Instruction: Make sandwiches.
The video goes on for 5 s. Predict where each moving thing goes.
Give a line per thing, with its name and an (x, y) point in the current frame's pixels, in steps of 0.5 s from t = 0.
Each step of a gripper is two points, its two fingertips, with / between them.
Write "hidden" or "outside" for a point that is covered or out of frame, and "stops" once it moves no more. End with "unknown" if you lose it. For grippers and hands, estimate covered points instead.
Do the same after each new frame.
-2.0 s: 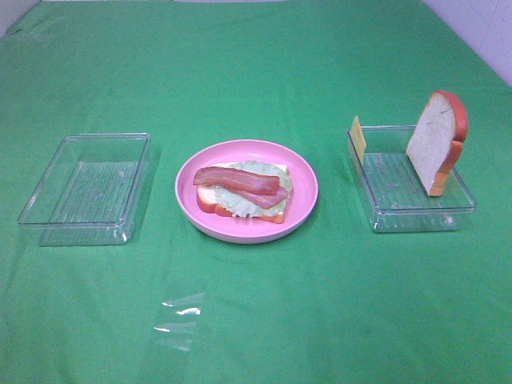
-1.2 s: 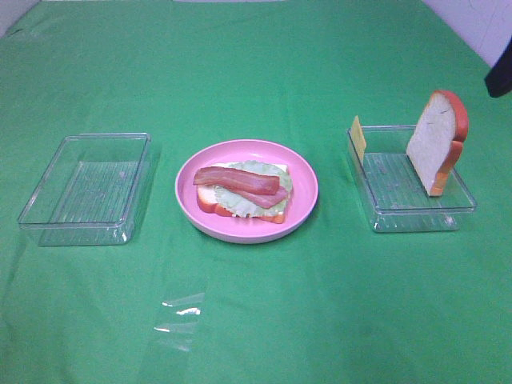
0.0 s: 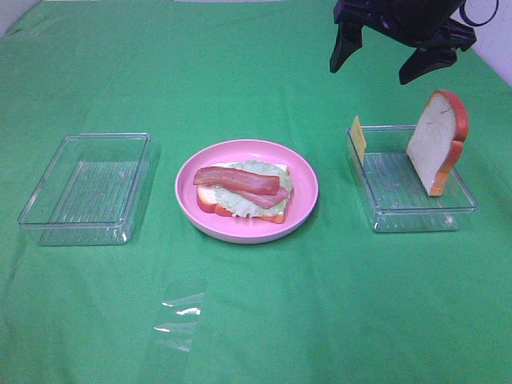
yellow cheese slice: (358, 142) (358, 142) (358, 142) (359, 142) (359, 141) (363, 134) (349, 118) (272, 121) (224, 131) (217, 152) (219, 162)
black robot gripper: (333, 72)/(402, 84) (332, 99)/(391, 107) (332, 126)/(381, 130) (337, 145)/(373, 145) (352, 146)/(367, 146) (362, 136)/(366, 136) (351, 111)/(355, 113) (273, 109)/(277, 116) (225, 117)/(228, 127) (218, 141)/(221, 149) (225, 154)/(228, 163)

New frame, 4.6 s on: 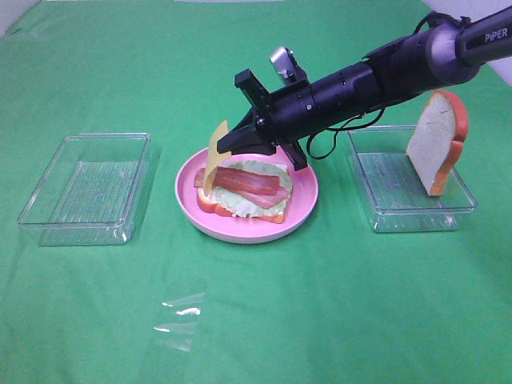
yellow cheese slice: (215, 157) (221, 163) (234, 167) (237, 177) stops
black robot gripper: (217, 146)/(220, 154) (228, 156)/(230, 164) (246, 159)/(250, 167) (251, 150)/(283, 161) (305, 105)/(362, 107) (370, 68)/(437, 67) (425, 46)/(494, 50) (419, 72)/(485, 75) (414, 102)/(478, 104) (411, 133)/(472, 135) (420, 138)/(458, 134)

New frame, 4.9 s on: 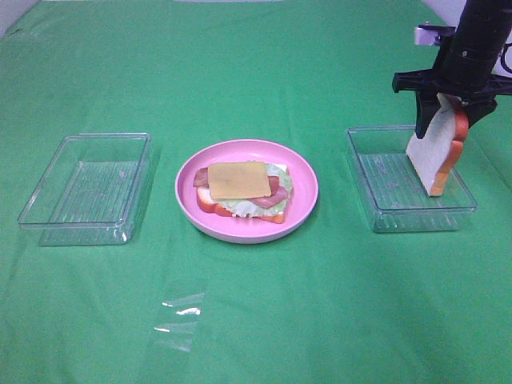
white bread slice: (437, 143) (434, 144) (434, 143) (386, 122) (338, 101) (284, 90) (228, 121) (227, 151) (231, 164) (239, 172) (240, 173)
black robot gripper: (419, 138)/(459, 134) (425, 138)/(453, 134) (433, 138)/(454, 134) (389, 116)/(407, 118) (344, 93)/(360, 102) (293, 81)/(307, 95) (235, 114)/(248, 127) (232, 143)/(244, 155) (234, 156)/(250, 170) (237, 158)/(284, 190) (316, 142)/(377, 150)

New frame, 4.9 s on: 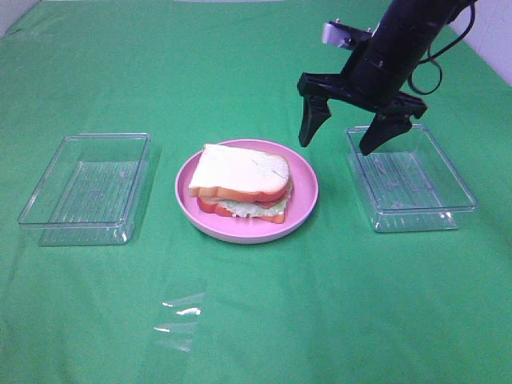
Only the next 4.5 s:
black robot gripper: (303, 146)/(364, 154) (398, 116)/(465, 124) outside outside outside outside outside outside outside outside

